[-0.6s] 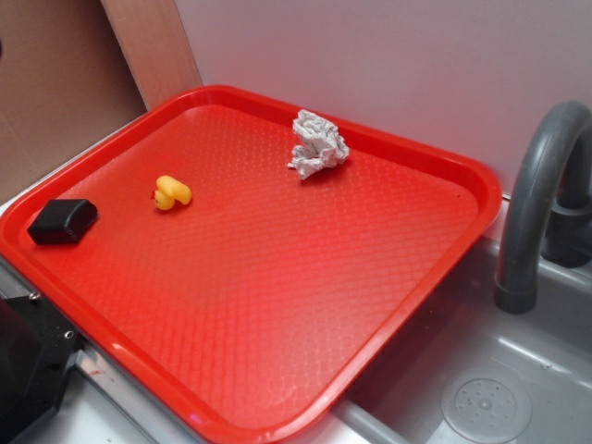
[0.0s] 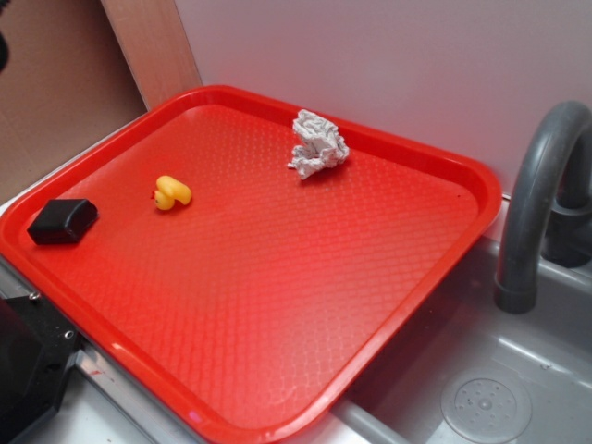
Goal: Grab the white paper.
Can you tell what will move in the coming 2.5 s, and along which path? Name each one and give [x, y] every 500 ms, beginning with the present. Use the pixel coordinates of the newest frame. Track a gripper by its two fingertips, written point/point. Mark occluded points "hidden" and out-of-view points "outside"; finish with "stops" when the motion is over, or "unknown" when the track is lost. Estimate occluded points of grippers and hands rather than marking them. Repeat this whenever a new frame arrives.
robot's right gripper: outside [76, 33]/[123, 36] [200, 64]/[253, 66] [263, 75]/[317, 79] [275, 106]/[330, 115] [305, 114]/[347, 121]

